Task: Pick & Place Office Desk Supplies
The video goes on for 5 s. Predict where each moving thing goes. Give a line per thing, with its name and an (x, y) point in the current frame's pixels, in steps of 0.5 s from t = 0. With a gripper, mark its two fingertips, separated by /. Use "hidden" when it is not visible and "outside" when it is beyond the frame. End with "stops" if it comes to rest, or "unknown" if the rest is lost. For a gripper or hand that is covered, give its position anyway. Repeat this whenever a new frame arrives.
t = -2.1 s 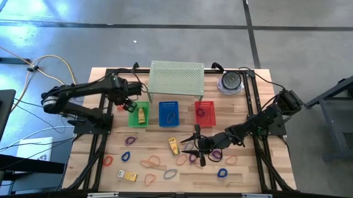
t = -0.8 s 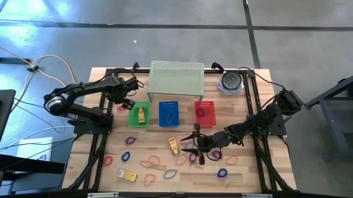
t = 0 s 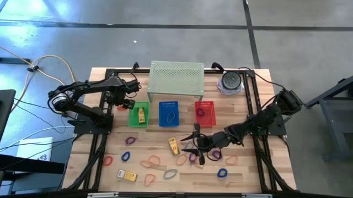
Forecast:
robot's left gripper: (114, 104)/(122, 107) (115, 104)/(122, 108) (118, 106)/(124, 111) (118, 106)/(125, 110) (122, 105)/(128, 109) (121, 107)/(128, 110) (121, 108)/(128, 111) (123, 109)/(128, 111) (126, 109)/(127, 110) (124, 107)/(125, 107) (128, 107)/(128, 107)

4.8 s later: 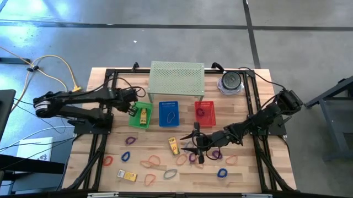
red hair tie: hidden hidden hidden hidden (173, 145) (176, 144) (178, 144) (179, 144) stops
robot's left gripper: (127, 107)/(127, 108) (128, 109)/(129, 109) (146, 117)/(146, 117) (164, 139)/(164, 139) (172, 146)/(172, 146) (175, 146)/(175, 146) (176, 145)/(176, 145) (176, 145)/(176, 146) (176, 145)/(176, 146) (176, 146)/(175, 150) (177, 144)/(174, 152)

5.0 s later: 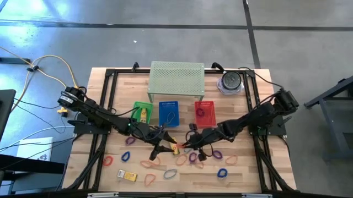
red hair tie: (180, 146) hidden hidden hidden (203, 114) stops
robot's right gripper: (183, 146)/(183, 146) (200, 125)/(200, 124) (203, 115)/(203, 115) (203, 113)/(204, 112) (202, 113)/(205, 109) (198, 132)/(202, 124) (226, 151)/(231, 145) (232, 155)/(237, 147) (233, 157)/(239, 151) stops

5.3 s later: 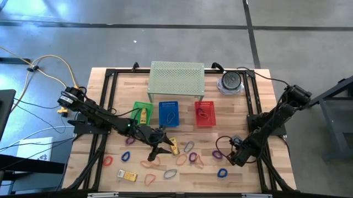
orange rubber band: hidden hidden hidden hidden (215, 155) (204, 148) (193, 142) (184, 137) (182, 134) stops
robot's left gripper: (174, 146)/(172, 154) (174, 146)/(172, 154) (174, 146)/(172, 154) (174, 145)/(172, 152) (178, 136)/(178, 143) (183, 134)/(183, 141) (183, 134)/(183, 141) (184, 133)/(183, 141) (184, 133)/(183, 140) (184, 130)/(184, 137) (184, 134)/(183, 139)
robot's right gripper: (234, 157)/(241, 153) (238, 154)/(240, 152) (239, 153)/(239, 153) (233, 154)/(233, 154) (210, 148)/(210, 148) (191, 139)/(191, 139) (187, 133)/(187, 133) (184, 131)/(184, 131) (182, 126)/(182, 126) stops

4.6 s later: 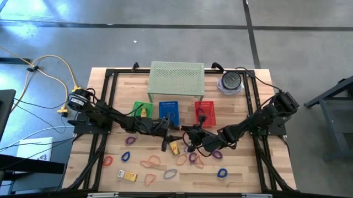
orange rubber band: (181, 133) (181, 133) (179, 133) (175, 131) (170, 118) (168, 111) (170, 114) hidden (170, 118) stops
robot's left gripper: (184, 131)/(184, 139) (184, 134)/(183, 138) (183, 138)/(183, 138) (179, 139)/(179, 139) (169, 119)/(169, 119) (168, 115)/(168, 115) (169, 116)/(169, 117) (169, 113)/(170, 117) (166, 115)/(166, 120) (147, 132)/(146, 137) (123, 139)/(124, 143)
robot's right gripper: (181, 126)/(181, 126) (182, 125)/(182, 125) (180, 132)/(180, 132) (181, 143)/(183, 134) (182, 146)/(184, 136) stops

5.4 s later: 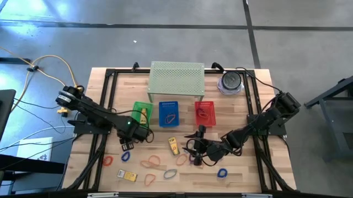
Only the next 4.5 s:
purple hair tie: hidden hidden hidden hidden (152, 142) (166, 142) (178, 142) stops
robot's left gripper: (122, 135)/(124, 139) (127, 136)/(128, 140) (128, 138)/(130, 142) (129, 142)/(130, 143) (139, 145)/(139, 145) (168, 140)/(168, 140) (176, 140)/(176, 140) (176, 140)/(176, 140) (176, 140)/(176, 140) (177, 139)/(177, 145)
robot's right gripper: (183, 147)/(184, 138) (183, 149)/(184, 139) (183, 149)/(184, 139) (183, 149)/(184, 139) (182, 149)/(183, 139) (180, 148)/(182, 139) (179, 143)/(181, 135) (176, 143)/(178, 136) (178, 141)/(178, 141) (180, 141)/(180, 141)

